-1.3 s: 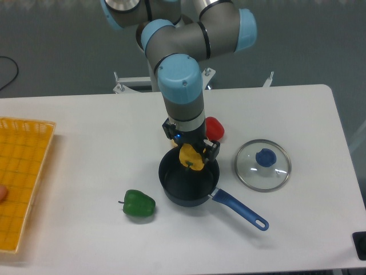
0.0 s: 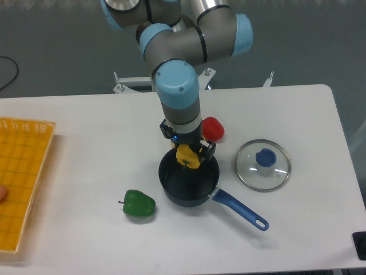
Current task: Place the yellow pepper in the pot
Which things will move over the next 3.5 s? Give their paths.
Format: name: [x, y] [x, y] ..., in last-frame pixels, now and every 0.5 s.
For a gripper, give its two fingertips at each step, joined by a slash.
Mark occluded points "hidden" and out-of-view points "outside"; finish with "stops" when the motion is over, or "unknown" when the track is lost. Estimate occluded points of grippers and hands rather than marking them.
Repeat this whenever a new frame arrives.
yellow pepper: [188, 155] [190, 167] [190, 173] stops
robot gripper: [177, 152]/[200, 159] [179, 164]/[201, 170] [179, 171]/[201, 177] [178, 173]/[200, 178] [178, 174]/[200, 180] [178, 171]/[205, 178] [178, 168]/[210, 177] [178, 166]/[212, 176]

